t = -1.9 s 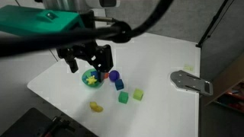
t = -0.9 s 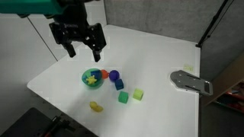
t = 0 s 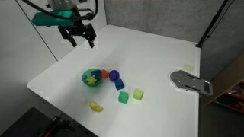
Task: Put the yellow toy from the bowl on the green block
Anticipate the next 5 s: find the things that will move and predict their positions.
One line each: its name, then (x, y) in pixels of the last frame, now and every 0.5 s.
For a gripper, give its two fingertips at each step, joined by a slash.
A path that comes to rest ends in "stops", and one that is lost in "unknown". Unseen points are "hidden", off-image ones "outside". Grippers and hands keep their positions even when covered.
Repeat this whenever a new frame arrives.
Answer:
yellow spiky toy: (91, 80) (91, 80) (91, 80) (91, 80) (91, 80) (91, 80) (91, 80) (92, 80) (93, 74) (100, 64) (115, 63)
gripper: (92, 48)/(76, 47) (94, 58)/(80, 57) (93, 71)/(81, 69) (94, 78)/(83, 75) (96, 81)/(85, 78) (97, 82)/(86, 79) (98, 82)/(88, 80) (97, 82)/(90, 80) (97, 76)/(91, 75) (100, 62)/(95, 61) (120, 62)/(114, 60)

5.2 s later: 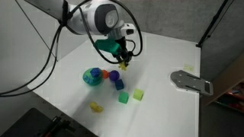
yellow spiky toy: (123, 66) (128, 79) (123, 89) (122, 90) (121, 91) (121, 91) (125, 92) (127, 93) (125, 94) stops
gripper: (127, 66)/(121, 64) (132, 81)/(126, 78) (128, 91)/(122, 88) (123, 95)/(118, 92) (124, 95)/(119, 91) (125, 92)/(120, 89) (130, 91)/(125, 89) (131, 93)/(125, 91) (129, 94)/(123, 93) stops

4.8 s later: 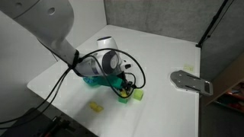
gripper: (128, 94)/(123, 93) (127, 94)/(122, 93) (128, 94)/(122, 93) (128, 94)/(122, 94) (130, 93)/(119, 91) (132, 91)/(120, 89) (129, 85)/(117, 83) (123, 71)/(111, 68) (116, 60)/(104, 55) (113, 48)/(98, 43) (106, 31)/(88, 26)

